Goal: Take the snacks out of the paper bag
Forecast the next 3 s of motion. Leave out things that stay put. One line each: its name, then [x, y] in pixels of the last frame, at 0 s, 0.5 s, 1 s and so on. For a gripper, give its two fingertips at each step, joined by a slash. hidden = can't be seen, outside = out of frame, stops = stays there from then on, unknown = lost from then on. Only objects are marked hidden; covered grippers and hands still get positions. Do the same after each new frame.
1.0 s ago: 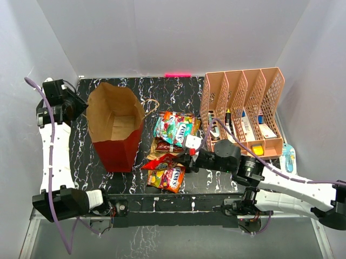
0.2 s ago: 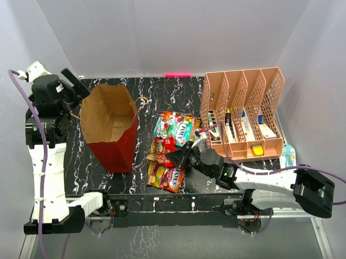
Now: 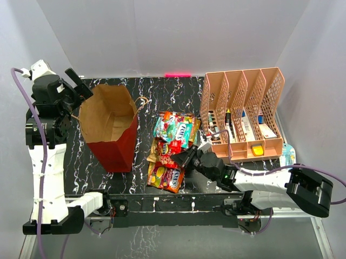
red snack packet: [169, 154] [169, 157] [169, 161] stops
robot's left gripper: [65, 100]/[85, 86] [72, 97]/[93, 86] [75, 94]/[97, 85] [93, 84]/[114, 81] [121, 65]/[140, 71] [74, 62]/[99, 65] [75, 63]/[102, 64]
robot's right gripper: [171, 156]/[172, 156] [176, 161]/[177, 161] [175, 163]/[179, 166] [172, 152]/[189, 152] [200, 95]/[226, 93] [254, 52]/[287, 52] [248, 56]/[280, 57]

